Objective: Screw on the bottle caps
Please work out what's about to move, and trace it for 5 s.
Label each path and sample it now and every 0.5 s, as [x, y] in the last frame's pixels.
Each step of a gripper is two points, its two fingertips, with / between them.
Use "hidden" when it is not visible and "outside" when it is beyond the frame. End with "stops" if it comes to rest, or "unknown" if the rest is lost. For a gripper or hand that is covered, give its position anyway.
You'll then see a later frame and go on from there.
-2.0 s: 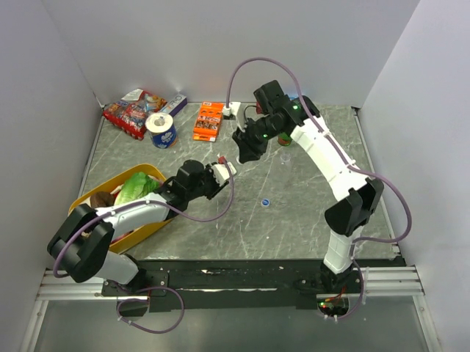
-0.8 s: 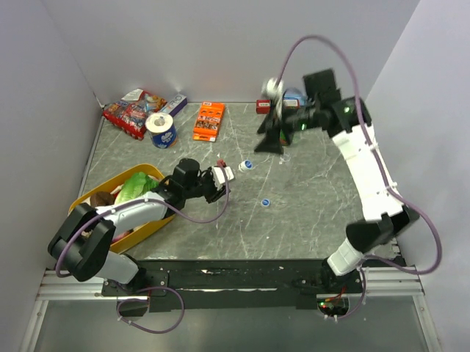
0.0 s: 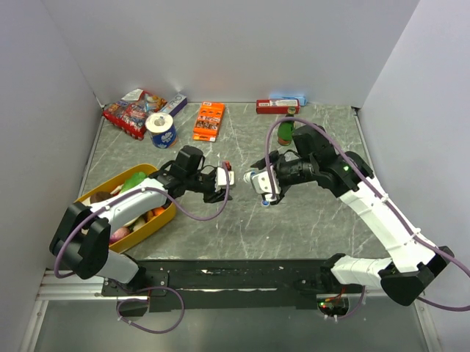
clear plastic bottle: [229, 184] [229, 186] [229, 186] [228, 178] [227, 171] [226, 168] [227, 167] [231, 168] [230, 181] [228, 185] [228, 186]
blue and white bottle cap: [250, 177] [249, 180] [249, 180] [245, 168] [241, 155] [238, 150] hidden [244, 149] [249, 171] [248, 180] hidden
robot's left gripper: [232, 191]/[232, 199] [232, 191]/[232, 200] [232, 190]/[232, 199] [230, 185]/[231, 194] [218, 169]/[223, 176] [218, 170]/[224, 176] [225, 171]/[231, 177] [232, 175]/[237, 181] [232, 188]/[233, 197] stops
robot's right gripper: [258, 186]/[252, 167] [259, 189]/[251, 172] [255, 187]/[248, 174] [250, 181]/[247, 172] [240, 157]/[244, 152] [235, 149]/[240, 145] [230, 148]/[238, 144] [236, 137]/[246, 132] [259, 167]/[256, 144] [261, 193]/[251, 172] [256, 191]/[247, 176]

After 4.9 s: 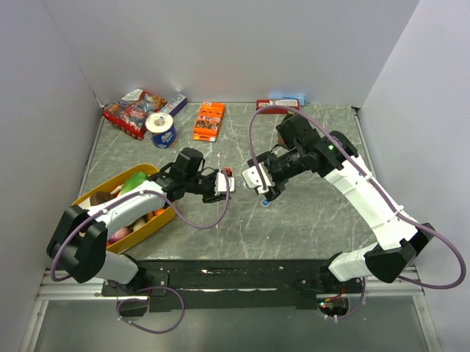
clear plastic bottle: [228, 186] [228, 186] [228, 184] [227, 181] [225, 176] [225, 169] [224, 166] [228, 167] [228, 177] [228, 179] [227, 181]
blue and white bottle cap: hidden hidden hidden [246, 173] [241, 163] [238, 152] [236, 148] [243, 150] [248, 167] [248, 172] [247, 175]
robot's left gripper: [231, 190]/[231, 198] [232, 190]/[231, 199] [229, 190]/[229, 199] [229, 188]/[230, 197] [224, 181]/[227, 189] [218, 167]/[223, 174] [212, 163]/[218, 169] [219, 165]/[225, 171] [229, 180]/[231, 189] [230, 187]/[230, 196] [231, 185]/[231, 194]
robot's right gripper: [257, 191]/[248, 173] [254, 187]/[250, 179] [252, 183]/[249, 174] [249, 178]/[247, 170] [242, 166]/[243, 159] [238, 154]/[242, 149] [235, 147]/[240, 145] [241, 120]/[256, 114] [261, 183]/[260, 161] [252, 185]/[246, 166] [251, 184]/[246, 172]

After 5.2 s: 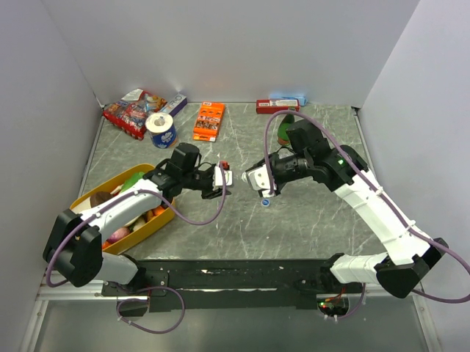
clear plastic bottle: [227, 181] [228, 173] [230, 159] [226, 170] [227, 181] [228, 172] [228, 160] [224, 170] [223, 175] [224, 175] [226, 171]
blue and white bottle cap: [247, 176] hidden [243, 142] [246, 159] [248, 177] [246, 164] [244, 143] [244, 159] [245, 168] [243, 167] [242, 158]
robot's left gripper: [231, 184]/[231, 193] [225, 169]/[228, 177] [214, 155]/[219, 161] [224, 170]/[226, 178] [227, 180]/[228, 189] [223, 170]/[226, 178] [218, 153]/[224, 159] [221, 169]/[223, 177] [226, 178]/[227, 187] [226, 179]/[226, 188] [222, 163]/[225, 171]
robot's right gripper: [250, 183]/[246, 172] [245, 163]/[246, 155] [238, 137]/[244, 135] [257, 178]/[257, 158] [254, 188]/[249, 170] [246, 167]/[245, 163] [241, 137]/[249, 134] [251, 160]/[253, 138] [252, 185]/[245, 162] [247, 180]/[243, 169] [243, 165]/[243, 156]

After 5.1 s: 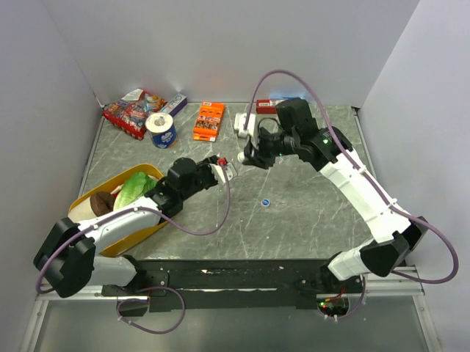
clear plastic bottle: [226, 171] [230, 153] [238, 152] [244, 150] stops
blue and white bottle cap: [242, 157] hidden hidden hidden hidden hidden hidden [245, 139] stops
robot's left gripper: [220, 160]/[225, 168] [220, 144]/[227, 150] [213, 167]/[229, 188] [190, 181]/[210, 195] [192, 183]/[211, 197] [192, 183]/[211, 197] [194, 184]/[212, 198] [194, 184]/[213, 198] [195, 180]/[213, 195] [197, 173]/[215, 189] [202, 175]/[218, 192]
robot's right gripper: [242, 162]/[243, 153] [233, 130]/[239, 125] [234, 138]/[238, 131] [240, 139]/[243, 133] [236, 142]/[240, 137] [237, 143]/[240, 137] [238, 144]/[242, 138] [237, 147]/[244, 136] [259, 135]/[271, 123] [279, 161]/[292, 150] [281, 160]/[286, 156]

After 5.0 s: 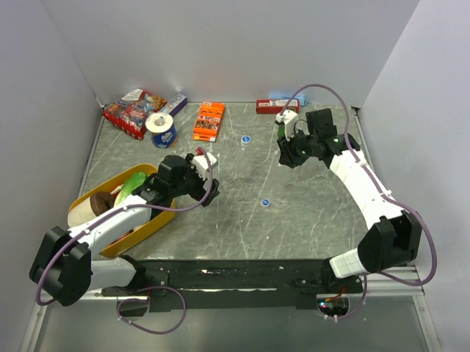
clear plastic bottle: [283, 169] [258, 166] [240, 163] [234, 162] [231, 164] [225, 174] [218, 188] [216, 187] stops
robot's left gripper: [203, 175]/[219, 193] [227, 159]/[234, 184] [231, 164]/[234, 191] [234, 162]/[237, 190] [235, 167]/[237, 186] [223, 180]/[226, 192] [212, 193]/[215, 205] [209, 192]/[213, 204] stops
robot's right gripper: [281, 161]/[286, 157] [267, 164]/[269, 156] [252, 156]/[253, 148] [244, 154]/[245, 145] [243, 153]/[244, 145] [262, 155]/[269, 133] [273, 209]/[268, 196] [272, 209]/[264, 198] [268, 205]/[261, 196] [268, 206]/[261, 197] [267, 206]/[262, 200]

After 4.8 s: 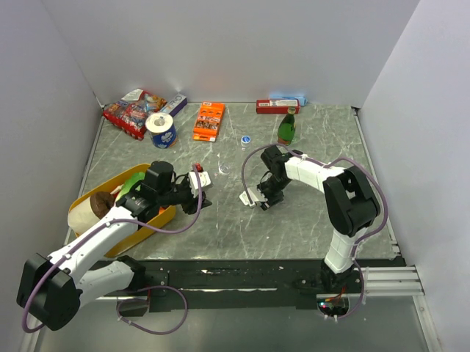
clear plastic bottle: [214, 186] [214, 186] [216, 190] [217, 184] [217, 183] [217, 183] [215, 180] [213, 169] [211, 156] [210, 154] [213, 157]
blue and white bottle cap: [265, 202] [265, 202] hidden [247, 177] [241, 176] [237, 176] [234, 171] [231, 156] [225, 140] [222, 136] hidden
robot's left gripper: [207, 192]/[211, 203] [208, 192]/[212, 203] [207, 196]/[209, 207] [213, 181]/[214, 193] [213, 181]/[214, 194] [213, 181]/[213, 194] [211, 178]/[213, 191] [206, 168]/[210, 180] [197, 151]/[205, 161] [191, 151]/[201, 160] [198, 158]/[207, 166]
robot's right gripper: [267, 207]/[261, 200] [266, 206]/[262, 201] [267, 183]/[265, 175] [252, 181]/[249, 172] [244, 180]/[242, 171] [241, 180]/[239, 171] [238, 176]/[236, 167] [234, 163]/[233, 154] [225, 141]/[229, 134] [223, 139]/[227, 134] [222, 144]/[229, 135]

